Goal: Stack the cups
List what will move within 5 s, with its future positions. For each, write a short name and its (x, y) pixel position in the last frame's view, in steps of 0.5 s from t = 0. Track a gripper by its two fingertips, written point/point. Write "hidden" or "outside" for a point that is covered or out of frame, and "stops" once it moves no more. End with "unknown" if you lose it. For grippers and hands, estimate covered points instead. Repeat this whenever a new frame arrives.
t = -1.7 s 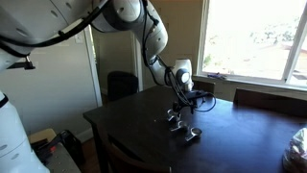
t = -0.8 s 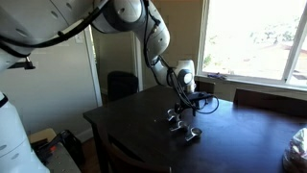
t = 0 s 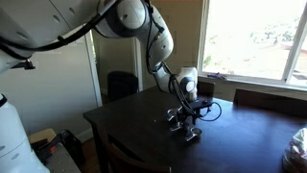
medium metal measuring cup: (181, 126) (181, 126) (183, 127) (182, 124) (181, 122) (178, 113) (173, 108) (171, 108) (172, 109) (174, 112) (175, 112)
gripper: (194, 124)/(184, 127) (191, 127)/(187, 128) (190, 127)/(189, 127) (189, 127)/(188, 127) (186, 122)/(186, 122) (183, 111)/(183, 112) (176, 107)/(176, 107) (175, 107)/(175, 108) (176, 108)/(176, 108) (178, 110)/(178, 110) (180, 109)/(177, 112)

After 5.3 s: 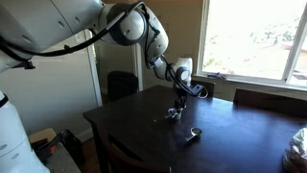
gripper: (183, 109)/(179, 113) (189, 104)/(183, 110) (194, 111)/(188, 117) (195, 123)/(187, 129) (197, 122)/(188, 129) (199, 117)/(191, 124) (202, 118)/(194, 125) (203, 122)/(195, 129) (203, 126)/(196, 132) (200, 130)/(197, 133) (198, 131)/(197, 131)

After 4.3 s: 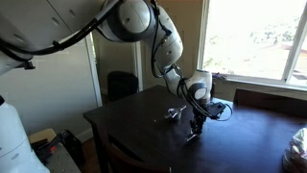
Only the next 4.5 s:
small metal measuring cup: (195, 133) (193, 132) (191, 131) (188, 126) (184, 115) (177, 109) (175, 110) (175, 111) stops
gripper: (201, 129)/(196, 133) (198, 131)/(197, 131) (196, 132)/(196, 132) (194, 127)/(193, 127) (189, 114)/(189, 115) (181, 107)/(181, 107) (180, 109)/(179, 109) (179, 109)/(179, 109) (178, 109)/(178, 110) (182, 109)/(180, 113)

